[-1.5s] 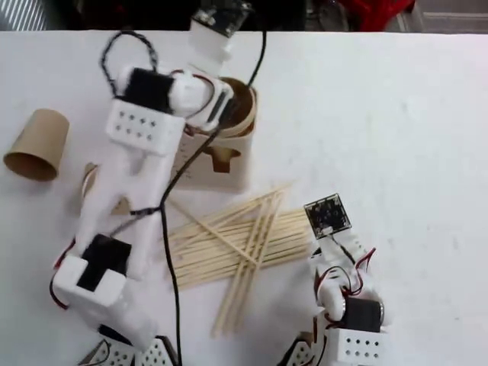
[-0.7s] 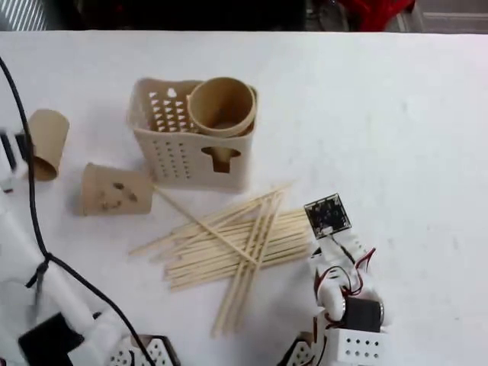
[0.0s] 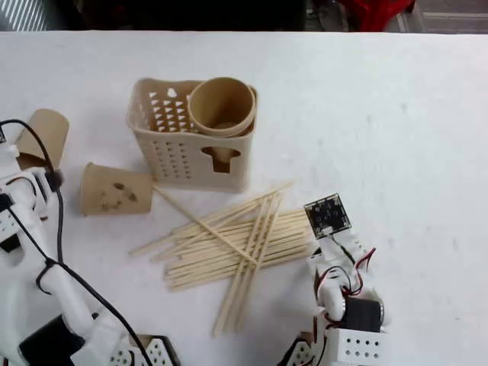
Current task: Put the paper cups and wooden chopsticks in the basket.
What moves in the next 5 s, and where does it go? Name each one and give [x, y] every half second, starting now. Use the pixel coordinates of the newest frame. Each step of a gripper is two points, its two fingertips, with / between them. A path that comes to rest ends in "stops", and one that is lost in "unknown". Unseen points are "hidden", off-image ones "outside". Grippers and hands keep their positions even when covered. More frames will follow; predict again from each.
plain paper cup: [38, 145] [39, 144] [39, 144] hidden hidden [164, 84] [172, 88] [189, 94] [208, 99] [219, 104] [221, 105]
left gripper: [15, 162]/[62, 178] [11, 158]/[62, 168] [7, 154]/[62, 159] [6, 143]/[51, 148] [24, 125]/[61, 135] [157, 96]/[187, 118] [162, 97]/[191, 120] [162, 93]/[191, 118] [176, 87]/[213, 123] [185, 87]/[227, 129] [141, 108]/[186, 145]

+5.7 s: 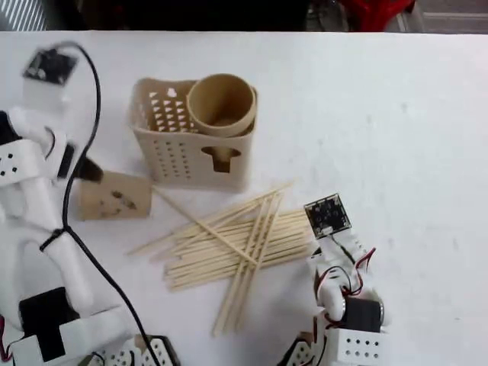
printed paper cup: [114, 195] [121, 193] [126, 193] [122, 190] [89, 170] [68, 102] [147, 67] [185, 70] [208, 80] [211, 81] [175, 69]
wooden chopstick: [206, 226] [210, 224] [213, 220] [213, 215] stops
left gripper: [50, 149]/[101, 177] [83, 163]/[118, 203] [105, 173]/[123, 220] [100, 170]/[112, 215] [44, 163]/[88, 193] [29, 109]/[74, 138] [125, 65]/[152, 101] [160, 63]/[182, 101] [174, 71]/[196, 109] [182, 71]/[201, 111] [165, 66]/[190, 97]

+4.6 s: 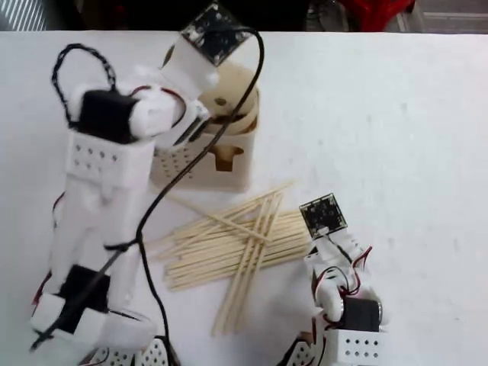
printed paper cup: [211, 81] [166, 66] [187, 68] [204, 82] [218, 99] [223, 103] stops
left gripper: [183, 70]/[202, 111] [160, 65]/[187, 93] [174, 72]/[205, 98] [189, 84]/[221, 109] [194, 80]/[233, 108] [207, 85]/[244, 99] [107, 95]/[136, 103] [35, 116]/[57, 120] [76, 183]/[91, 184] [92, 209]/[104, 209] [90, 209]/[103, 209]
right gripper: [313, 249]/[323, 245] [313, 249]/[323, 245] [313, 249]/[323, 245] [313, 249]/[323, 245] [313, 249]/[323, 245] [313, 249]/[323, 245] [313, 249]/[323, 245] [313, 249]/[322, 244] [312, 248]/[322, 241] [283, 244]/[293, 232] [235, 239]/[245, 219]

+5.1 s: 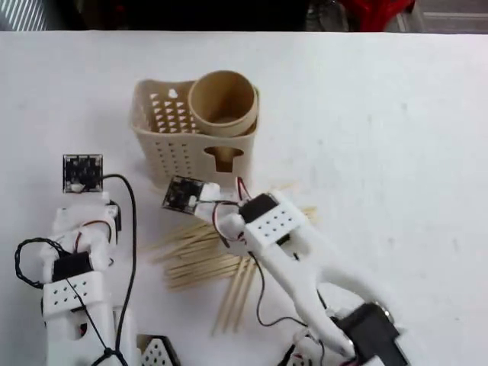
wooden chopstick: [212, 214] [214, 205] [216, 196] [217, 188] [201, 85] [149, 63] [149, 64] [154, 95] [159, 126] [160, 122] [162, 119]
wooden chopstick: [240, 267] [242, 269] [244, 272] stops
wooden chopstick: [251, 262] [253, 266] [256, 270] [258, 274] stops
wooden chopstick: [259, 262] [261, 264] [263, 267] stops
wooden chopstick: [192, 229] [195, 221] [197, 212] [200, 204] stops
right gripper: [226, 238]/[236, 216] [229, 226]/[237, 209] [232, 215]/[239, 203] [235, 203]/[240, 197] [210, 117]/[220, 111] [139, 55]/[149, 50] [146, 69]/[156, 65] [155, 81]/[167, 75] [165, 93]/[178, 86] [210, 180]/[220, 166] [244, 249]/[253, 227]

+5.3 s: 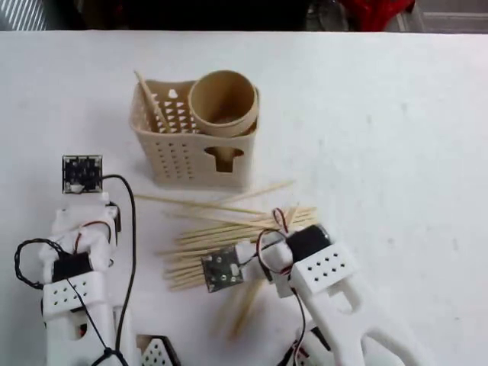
wooden chopstick: [246, 274] [246, 264] [249, 278] [246, 277] [245, 277] [244, 278] [245, 274] hidden hidden [149, 43] [122, 40]
wooden chopstick: [258, 274] [258, 267] [256, 281] [255, 285] [256, 286] [256, 287] [251, 279] [245, 275] stops
wooden chopstick: [265, 269] [264, 268] [265, 283] [277, 284] [276, 284] [276, 285] hidden [267, 303] stops
right gripper: [255, 274]/[264, 248] [258, 268]/[264, 235] [261, 273]/[265, 254] [258, 279]/[262, 263] [259, 287]/[258, 272] [259, 295]/[255, 281] [257, 277]/[255, 266] [251, 227]/[255, 219] [203, 123]/[211, 117] [137, 37]/[148, 32] [108, 32]/[119, 27]

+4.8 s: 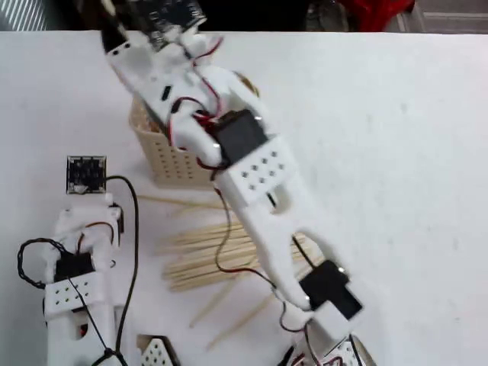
plain paper cup: [223, 108] [223, 106] [223, 98] hidden [231, 139] [241, 187] [222, 124] [213, 114] stops
printed paper cup: [223, 102] [223, 100] [223, 94] [222, 105] [231, 136] [241, 189] [222, 118] [213, 109] stops
brown paper cup: hidden [223, 111] hidden hidden hidden [240, 185] [223, 129] [214, 120] stops
beige plastic basket: [195, 133] [195, 132] [195, 128] [196, 136] [200, 154] [207, 191] [190, 153] [188, 146] stops
wooden chopstick: hidden hidden [156, 124] [161, 124] [163, 130] hidden [170, 172] [153, 140] [149, 147] stops
wooden chopstick: [122, 32] [124, 52] [141, 81] [171, 134] [168, 141] stops
wooden chopstick: [200, 204] [200, 204] [200, 204] [200, 204] [200, 204] hidden [197, 222] stops
right gripper: [105, 21]/[117, 16] [115, 49]/[126, 45] [143, 76]/[154, 72] [174, 98]/[192, 91] [229, 174]/[240, 160] [249, 221]/[256, 204] [223, 158]/[233, 143] [229, 180]/[238, 165] [255, 267]/[256, 250] [264, 305]/[258, 285] [267, 313]/[259, 291]

